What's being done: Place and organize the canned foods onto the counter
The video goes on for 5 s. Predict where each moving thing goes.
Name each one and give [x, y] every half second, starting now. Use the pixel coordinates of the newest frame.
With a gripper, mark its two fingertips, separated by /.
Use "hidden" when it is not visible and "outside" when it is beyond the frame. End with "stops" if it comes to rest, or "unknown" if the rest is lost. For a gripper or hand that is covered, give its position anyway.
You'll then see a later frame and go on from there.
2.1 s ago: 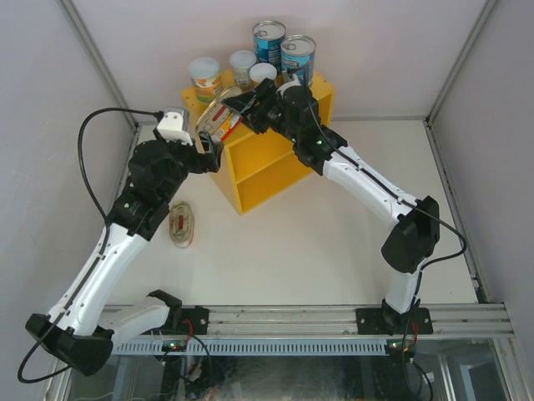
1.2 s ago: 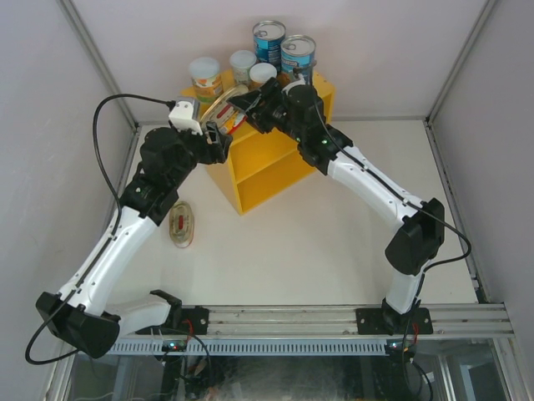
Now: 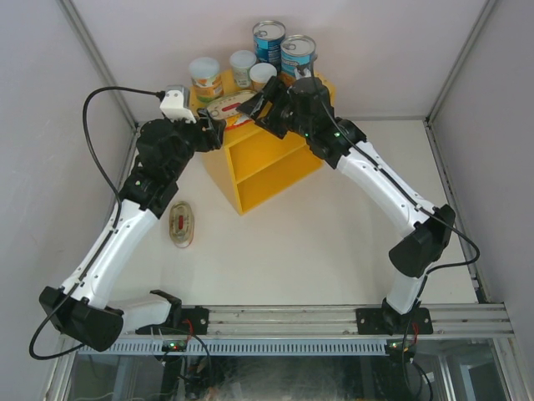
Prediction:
robot's left gripper: [204, 121]/[224, 121] [205, 121]/[223, 121] [203, 119]/[221, 119] [201, 116]/[219, 115] [201, 116]/[219, 115] [201, 115]/[219, 113] [198, 114]/[219, 112] [173, 129]/[197, 123] [177, 207]/[200, 192] [178, 236]/[200, 218] [171, 244]/[195, 229]
robot's right gripper: [241, 108]/[258, 120] [247, 108]/[255, 113] [244, 107]/[247, 110] [242, 105]/[246, 107] [241, 103]/[244, 105] [240, 101]/[244, 103] [239, 100]/[246, 105] [247, 105]/[259, 110] [269, 146]/[285, 148] [287, 161]/[303, 161] [289, 162]/[305, 163]

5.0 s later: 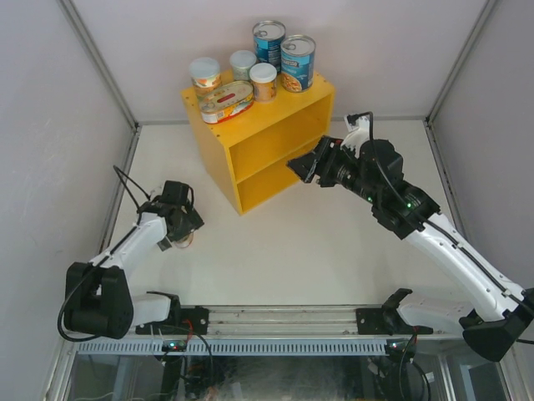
oval gold tin with red label: [181, 224] [181, 224] [181, 224] [183, 224] [184, 224] [191, 228] [198, 233] [208, 240] [219, 247] [225, 249] [230, 251]
robot's left gripper: [171, 244]/[195, 229] [168, 239]/[195, 229] [168, 239]/[194, 230] [170, 234]/[195, 226] [172, 233]/[193, 226] [178, 238]/[198, 230] [186, 242]/[206, 233] [194, 250]/[214, 243] [208, 255]/[228, 251] [214, 260]/[235, 256] [218, 261]/[239, 259]
robot's right gripper: [289, 162]/[305, 163] [296, 155]/[311, 157] [293, 154]/[309, 156] [294, 156]/[309, 157] [293, 160]/[309, 162] [296, 169]/[312, 171] [294, 173]/[309, 173] [286, 200]/[300, 202] [272, 227]/[286, 233] [254, 237]/[268, 247] [244, 247]/[258, 258]

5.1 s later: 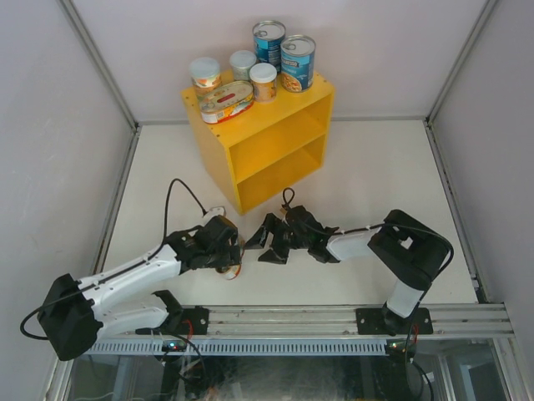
oval gold tin with red label: [230, 251] [233, 253] [238, 253] [243, 249] [246, 246] [250, 244] [252, 238] [248, 217] [241, 167] [238, 138] [236, 130]
robot's left gripper: [218, 261]/[239, 258] [221, 262]/[242, 261] [225, 261]/[246, 260] [230, 258]/[251, 258] [232, 254]/[253, 255] [237, 252]/[258, 253] [239, 248]/[260, 250] [231, 222]/[253, 225] [222, 172]/[247, 174] [219, 143]/[244, 146] [219, 131]/[243, 134]
robot's right gripper: [243, 248]/[258, 259] [237, 243]/[251, 254] [235, 242]/[249, 254] [233, 243]/[246, 252] [237, 239]/[245, 244] [243, 234]/[251, 239] [245, 229]/[254, 233] [238, 201]/[247, 206] [232, 149]/[240, 155] [232, 122]/[239, 129] [232, 110]/[238, 119]

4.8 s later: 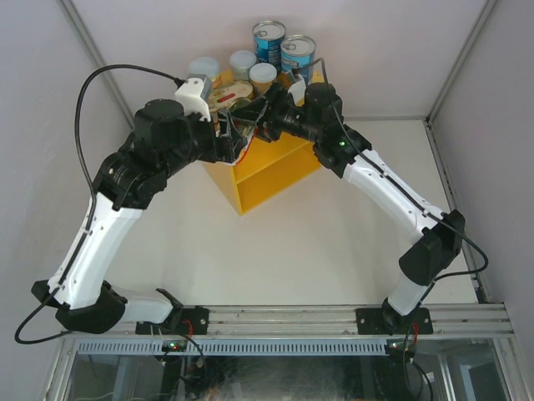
oval gold tin with red label: [237, 132] [235, 124] [233, 120] [232, 122] [231, 125] [232, 126] [234, 126] [237, 126] [239, 124] stops
robot's left gripper: [218, 135]/[243, 138] [221, 127]/[245, 130] [211, 123]/[239, 125] [188, 118]/[218, 117] [188, 138]/[215, 137] [187, 149]/[213, 151] [193, 145]/[220, 151] [200, 140]/[227, 147] [210, 139]/[236, 148] [217, 136]/[242, 144] [220, 134]/[244, 140]
robot's right gripper: [232, 114]/[238, 122] [234, 105]/[240, 114] [233, 101]/[240, 110] [233, 107]/[240, 116] [235, 107]/[242, 117] [236, 108]/[242, 118] [240, 110]/[246, 121] stops

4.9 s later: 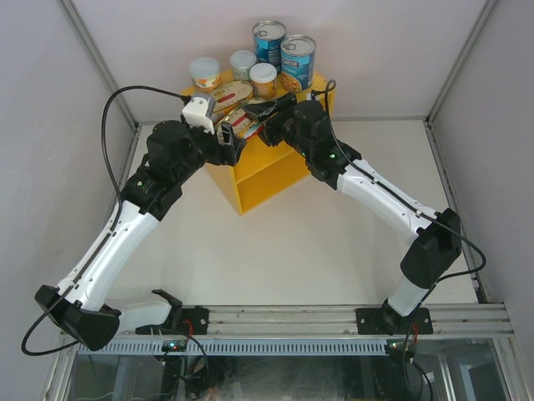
oval gold tin with red label: [241, 123] [243, 121] [245, 119] [248, 116] [250, 113] [246, 116] stops
robot's left gripper: [220, 134]/[244, 140] [220, 134]/[242, 138] [216, 131]/[238, 134] [216, 131]/[237, 133] [214, 130]/[236, 131] [208, 127]/[233, 129] [208, 126]/[233, 128] [207, 124]/[233, 125] [206, 124]/[231, 125] [196, 127]/[221, 124] [179, 128]/[202, 119]
robot's right gripper: [244, 109]/[248, 121] [243, 111]/[249, 123] [246, 113]/[254, 128] [253, 117]/[262, 131] [254, 111]/[261, 123] [249, 118]/[255, 129] [246, 119]/[255, 137] [251, 117]/[261, 137] [269, 133]/[279, 149] [288, 125]/[289, 126] [280, 122]/[281, 123]

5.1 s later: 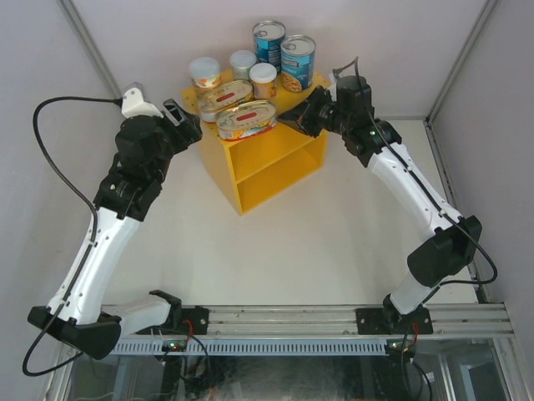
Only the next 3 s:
robot's right gripper: [280, 117]/[280, 118] [276, 112]/[276, 112] [275, 110]/[276, 110] [274, 110]/[275, 110] [273, 110]/[274, 111] [272, 109]/[273, 110] [276, 114]/[277, 115]

